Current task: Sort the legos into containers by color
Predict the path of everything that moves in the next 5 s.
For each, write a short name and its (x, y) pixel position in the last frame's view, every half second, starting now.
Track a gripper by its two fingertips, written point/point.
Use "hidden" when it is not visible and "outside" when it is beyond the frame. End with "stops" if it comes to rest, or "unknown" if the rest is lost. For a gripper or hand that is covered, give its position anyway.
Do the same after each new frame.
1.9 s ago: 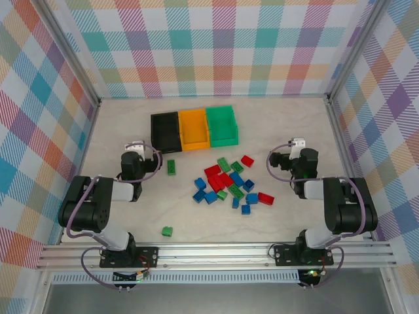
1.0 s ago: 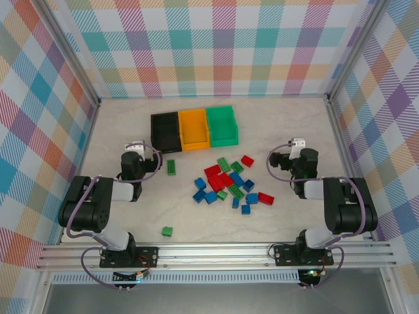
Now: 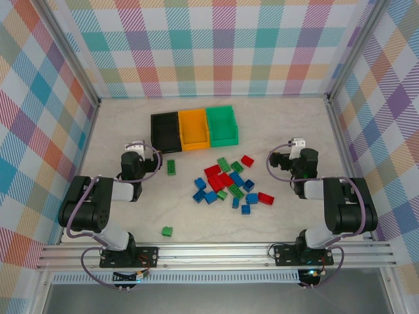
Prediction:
small blue lego brick: (200, 184) (200, 184) (200, 184) (200, 184) hidden hidden (191, 181) (187, 181) (183, 180) stops
robot's left gripper: (134, 154)/(156, 152) (134, 154)/(156, 152) (129, 145)/(151, 143) (146, 166)/(165, 157) (171, 194)/(192, 189) (201, 185)/(222, 191) (205, 182)/(222, 187) (212, 183)/(223, 186) (198, 181)/(217, 184) (198, 175)/(211, 175) (203, 175)/(212, 175)
robot's right gripper: (274, 151)/(295, 150) (274, 151)/(295, 150) (278, 141)/(300, 141) (251, 152)/(266, 158) (246, 155)/(264, 160) stops

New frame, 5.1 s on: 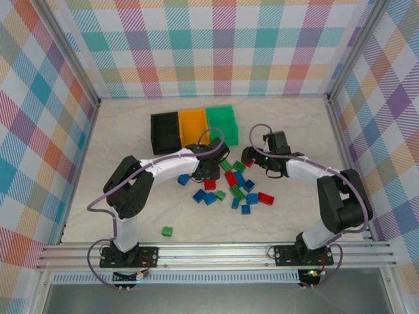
red lego brick: (209, 183) (210, 182) (210, 182) (210, 182) (210, 182) (217, 180) (218, 180) (217, 181) (216, 184) (215, 186) (214, 188)
robot's left gripper: (203, 175)/(212, 175) (196, 176)/(207, 175) (199, 176)/(209, 175) (202, 177)/(209, 176) (201, 180)/(210, 178) (209, 177)/(218, 176) (208, 177)/(216, 176) (209, 177)/(217, 176) (206, 181)/(216, 180) (196, 184)/(212, 183) (193, 185)/(212, 184)

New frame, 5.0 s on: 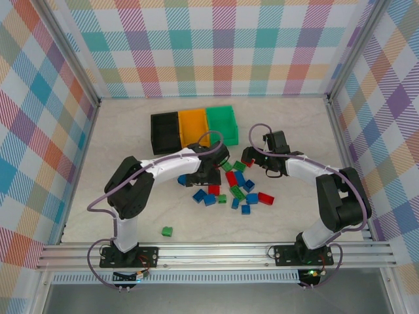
robot's left gripper: (193, 185)/(212, 184) (197, 188)/(215, 185) (193, 184)/(212, 184) (193, 185)/(213, 184) (197, 187)/(216, 184) (197, 187)/(216, 184) (196, 186)/(215, 183) (194, 185)/(213, 183) (193, 183)/(213, 182) (200, 176)/(222, 174) (203, 186)/(221, 186)

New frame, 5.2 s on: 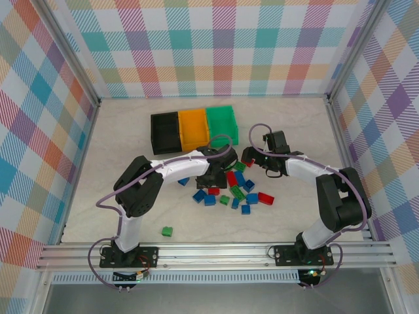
red lego brick: (214, 188) (211, 187) (211, 187) (210, 187) (210, 186) (178, 153) hidden hidden (167, 130) stops
robot's left gripper: (205, 186)/(219, 186) (203, 180)/(215, 179) (194, 178)/(212, 176) (202, 186)/(219, 185) (207, 185)/(214, 185) (177, 153)/(185, 152) (157, 129)/(173, 127) (176, 143)/(194, 142) (198, 163)/(216, 166) (200, 165)/(220, 169) (202, 166)/(215, 169)

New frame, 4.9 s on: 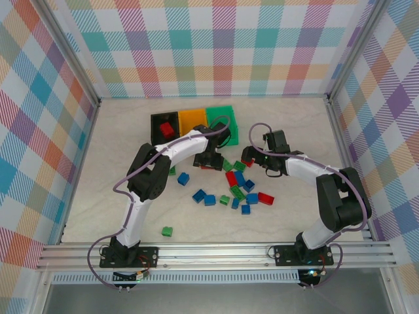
red lego brick: (208, 165) hidden hidden (164, 141) hidden hidden hidden hidden hidden hidden hidden
small red lego brick: (247, 162) (247, 162) (247, 162) (247, 162) (247, 162) (247, 162) (247, 162) (247, 162) (247, 162) (252, 169) (253, 169)
green lego brick: (239, 167) (239, 167) (239, 167) (239, 167) (239, 167) (239, 167) (239, 167) (239, 167) (240, 167) (246, 176) (248, 179)
long blue lego brick: (239, 179) (239, 179) (239, 179) (239, 179) (239, 179) (239, 179) (239, 179) (239, 179) (239, 179) (240, 186) (240, 187)
robot's left gripper: (202, 167)/(216, 169) (194, 152)/(209, 154) (156, 128)/(170, 125) (156, 128)/(176, 122) (144, 154)/(166, 150) (147, 142)/(169, 140) (152, 151)/(172, 149) (148, 147)/(169, 145) stops
robot's right gripper: (245, 156)/(264, 161) (245, 156)/(264, 161) (245, 156)/(264, 161) (245, 156)/(263, 161) (245, 155)/(263, 161) (246, 155)/(264, 160) (243, 154)/(261, 158) (237, 153)/(253, 155) (239, 159)/(251, 159) (244, 167)/(260, 167) (248, 171)/(258, 171)

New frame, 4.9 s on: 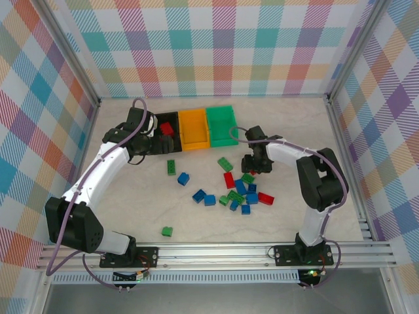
small red lego brick: (253, 169) (252, 168) hidden hidden hidden (162, 141) hidden hidden hidden (162, 141) (162, 141)
robot's left gripper: (147, 148)/(168, 146) (146, 148)/(167, 147) (138, 149)/(159, 146) (132, 150)/(153, 145) (131, 148)/(153, 143) (132, 148)/(153, 143) (144, 147)/(163, 143) (149, 146)/(169, 144) (171, 152)/(188, 148) (207, 177)/(226, 177) (214, 185)/(233, 184)
robot's right gripper: (246, 170)/(259, 170) (247, 169)/(253, 169) (209, 138)/(215, 137) (176, 125)/(181, 125) (163, 125)/(175, 124) (181, 141)/(195, 140) (216, 163)/(231, 160) (222, 165)/(237, 162) (229, 157)/(245, 155) (238, 153)/(254, 153) (240, 153)/(255, 154)

